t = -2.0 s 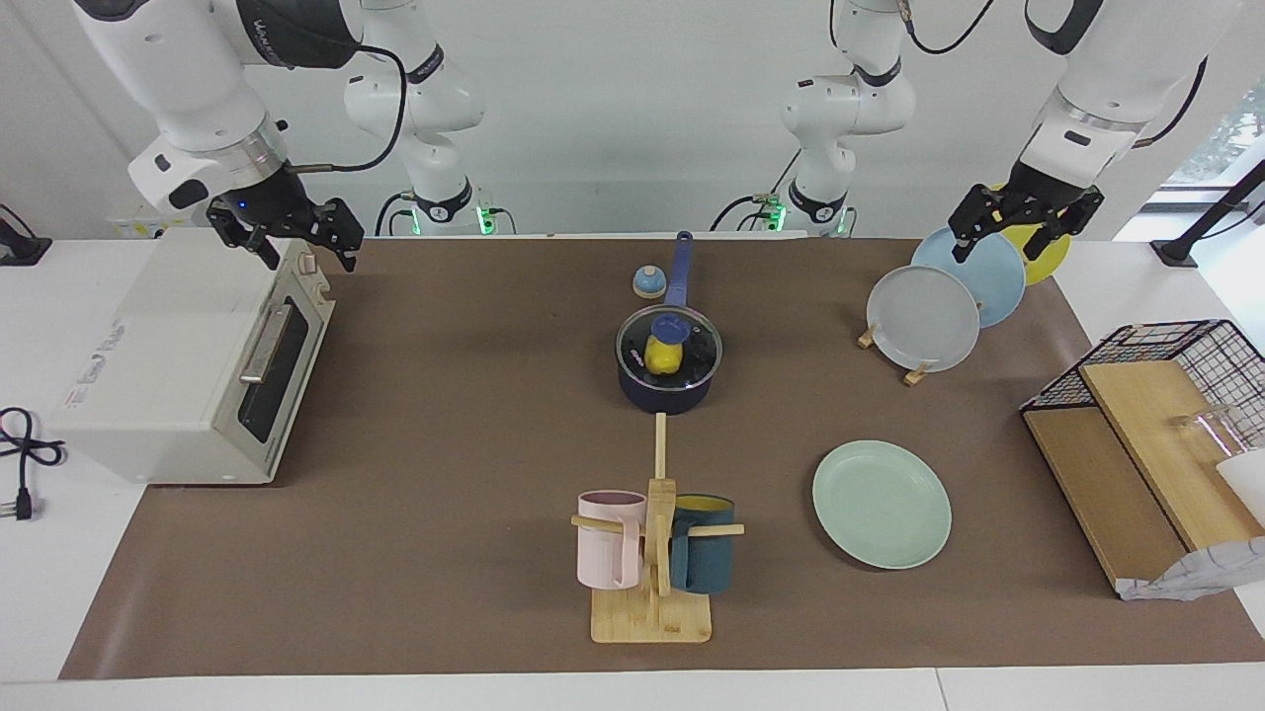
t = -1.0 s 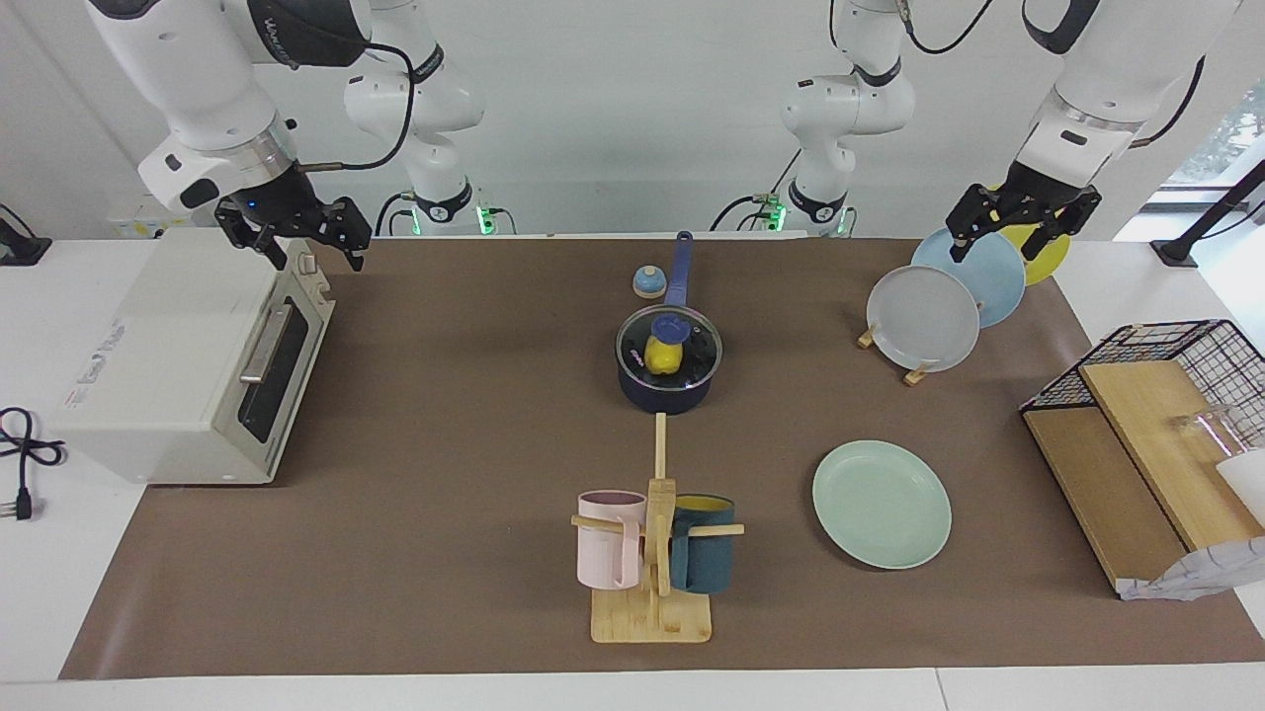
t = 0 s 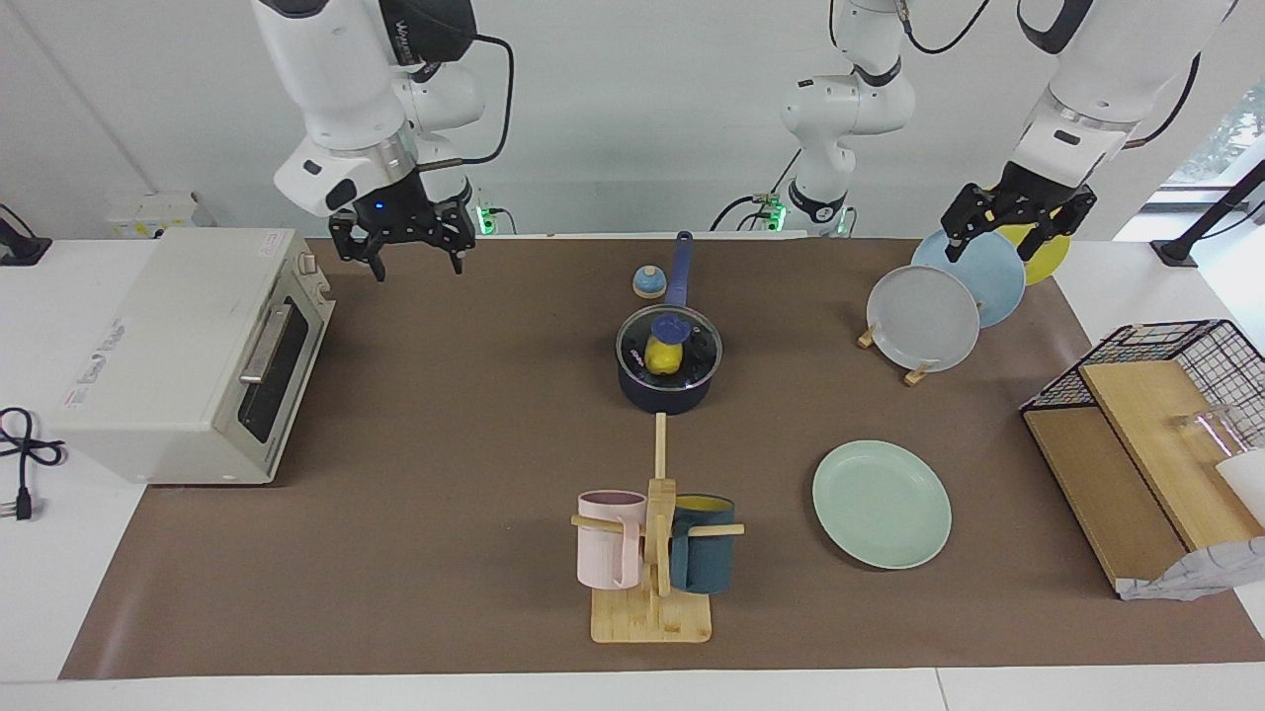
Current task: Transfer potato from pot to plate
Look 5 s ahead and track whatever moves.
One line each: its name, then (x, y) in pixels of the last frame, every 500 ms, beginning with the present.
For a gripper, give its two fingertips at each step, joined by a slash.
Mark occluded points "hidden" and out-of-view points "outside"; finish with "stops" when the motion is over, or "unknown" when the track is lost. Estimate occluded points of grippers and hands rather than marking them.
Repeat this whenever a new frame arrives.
glass lid with blue knob: (668, 348) (668, 348) (668, 348) (668, 348) (668, 348) (668, 348) (668, 348) (669, 348) (670, 347) (660, 346) (593, 359)
robot's left gripper: (956, 258)/(1023, 255) (956, 258)/(1022, 255) (950, 257)/(1017, 256) (948, 257)/(1015, 256) (950, 258)/(1018, 257) (951, 258)/(1018, 257) (951, 259)/(1018, 259) (951, 260)/(1019, 260) (951, 260)/(1019, 260) (945, 261)/(1013, 261) (916, 261)/(985, 263)
robot's right gripper: (386, 277)/(457, 270) (515, 287)/(582, 282) (612, 309)/(674, 304) (643, 315)/(700, 311) (646, 338)/(701, 334) (642, 339)/(696, 335) (644, 343)/(697, 338) (651, 341)/(695, 337) (652, 341)/(688, 337) (650, 337)/(687, 334) (576, 344)/(617, 339)

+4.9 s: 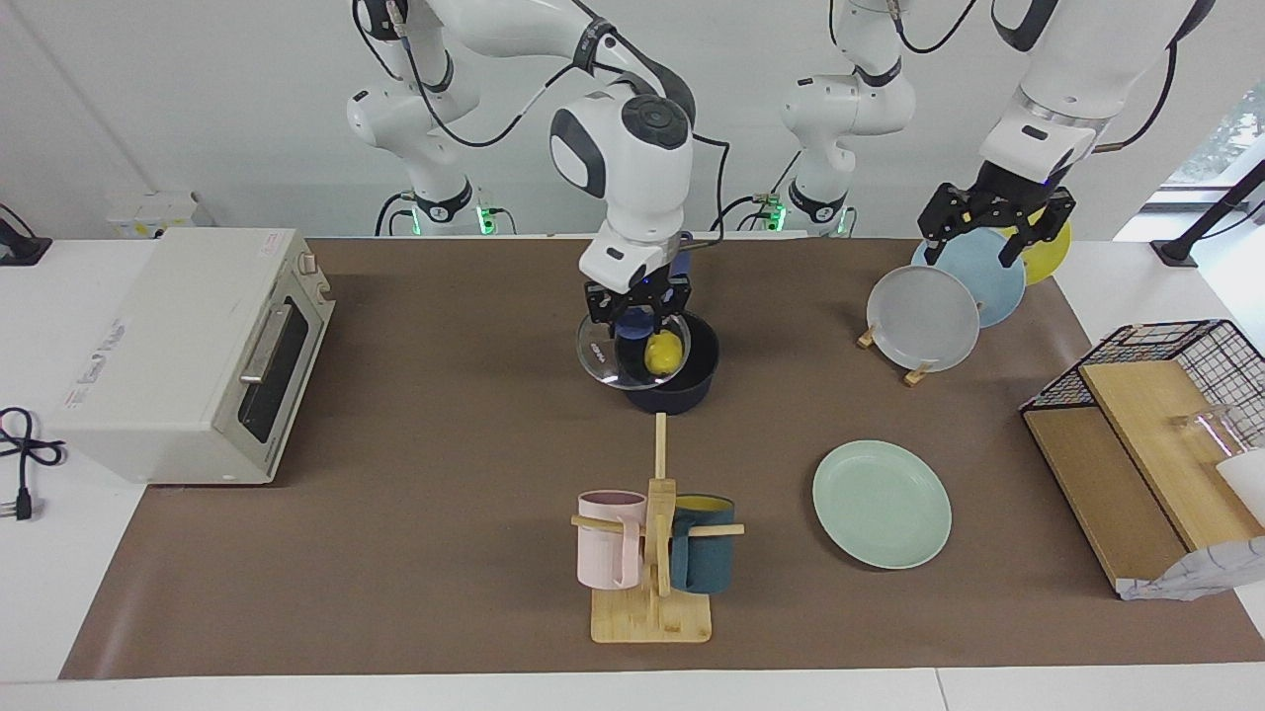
glass lid with blue knob: (632, 348) (489, 387) (439, 404) (391, 421) stops
yellow potato: (664, 354) (664, 354) (664, 354) (664, 354) (664, 354) (666, 354) (669, 355) (670, 350) (728, 352) (841, 418) (873, 477)
robot's left gripper: (935, 261)/(1004, 262) (802, 270)/(867, 269) (669, 324)/(726, 325) (643, 353)/(695, 355) (639, 358)/(690, 359) (643, 358)/(692, 358) (651, 361)/(683, 361) (650, 360)/(682, 360) (687, 346)/(722, 343) (847, 412)/(886, 412) (859, 492)/(894, 493)
robot's right gripper: (613, 335)/(653, 331) (462, 379)/(505, 370) (375, 417)/(415, 404) (363, 423)/(402, 410) (364, 423)/(405, 409) (319, 356)/(385, 348) (278, 254)/(353, 252) (285, 260)/(359, 259) stops

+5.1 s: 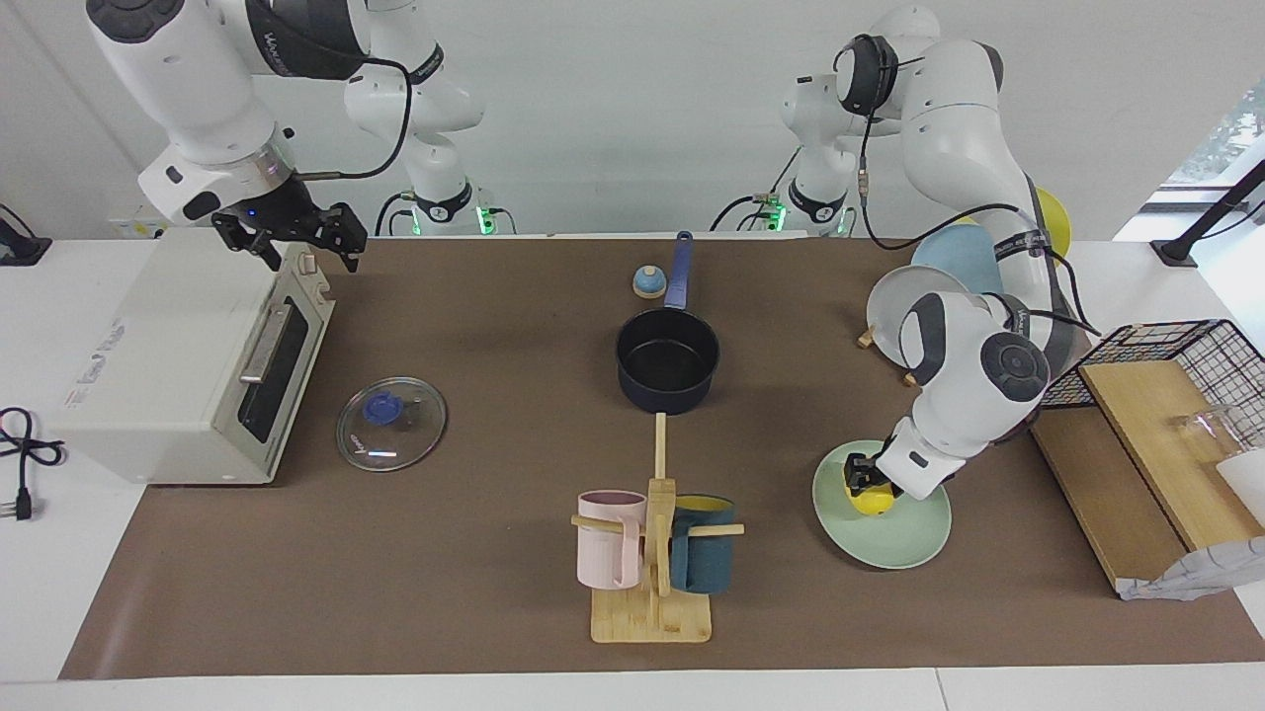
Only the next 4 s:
robot's left gripper: (857, 493)/(893, 494) (855, 496)/(891, 497) (881, 472)/(944, 474) (937, 338)/(1008, 338) (939, 267)/(1007, 266) (922, 278)/(987, 276) (922, 259)/(989, 257) stops

